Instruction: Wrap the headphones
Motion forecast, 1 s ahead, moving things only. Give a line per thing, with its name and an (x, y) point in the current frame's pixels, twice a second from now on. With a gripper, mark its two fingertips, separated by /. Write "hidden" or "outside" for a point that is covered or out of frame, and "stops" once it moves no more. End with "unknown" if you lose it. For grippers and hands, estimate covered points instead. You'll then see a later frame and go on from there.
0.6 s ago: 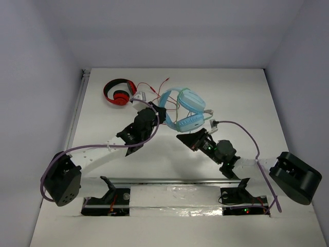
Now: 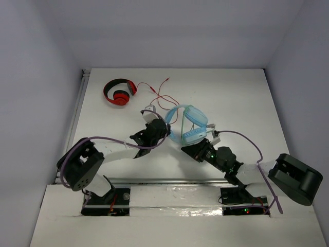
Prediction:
light blue headphones with green cable: (187, 125) (195, 127) (200, 128)
robot's left gripper: (167, 125)/(169, 125) (172, 132)/(174, 131) (175, 123)/(190, 121)
robot's right gripper: (180, 148)/(181, 149) (195, 141)/(198, 145) (214, 124)/(217, 125)

